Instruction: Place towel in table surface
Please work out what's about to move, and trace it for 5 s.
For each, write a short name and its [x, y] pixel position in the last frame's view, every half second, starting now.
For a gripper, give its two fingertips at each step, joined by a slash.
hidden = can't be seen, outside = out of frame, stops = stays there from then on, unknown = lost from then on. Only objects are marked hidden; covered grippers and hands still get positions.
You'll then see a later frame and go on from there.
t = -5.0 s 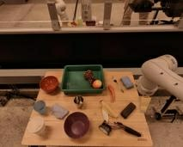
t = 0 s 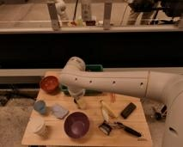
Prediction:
robot's right gripper: [83, 105]/[73, 88] [80, 105]/[69, 89] [78, 106]/[66, 91] [76, 106]/[63, 93] [75, 107]/[60, 95] [73, 107]/[58, 96] [72, 107]/[56, 97] [70, 107]/[55, 98] [70, 107]/[54, 98] [69, 106]/[53, 98] [69, 106]/[52, 98]

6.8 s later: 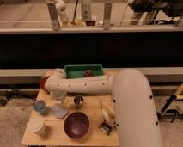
robot's right gripper: [68, 104]/[51, 97] [65, 103]/[53, 98] [67, 103]/[52, 98] [67, 104]/[53, 100] [67, 104]/[49, 104] [66, 106]/[50, 106] [63, 107]/[58, 107] [64, 106]/[54, 106] [64, 105]/[54, 105] [65, 105]/[53, 104] [64, 104]/[53, 103]

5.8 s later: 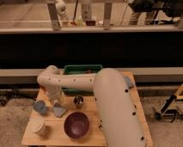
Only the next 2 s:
robot's right gripper: [64, 103]/[51, 102] [67, 102]/[48, 101] [67, 101]/[48, 100] [67, 101]/[48, 101] [65, 104]/[46, 105]

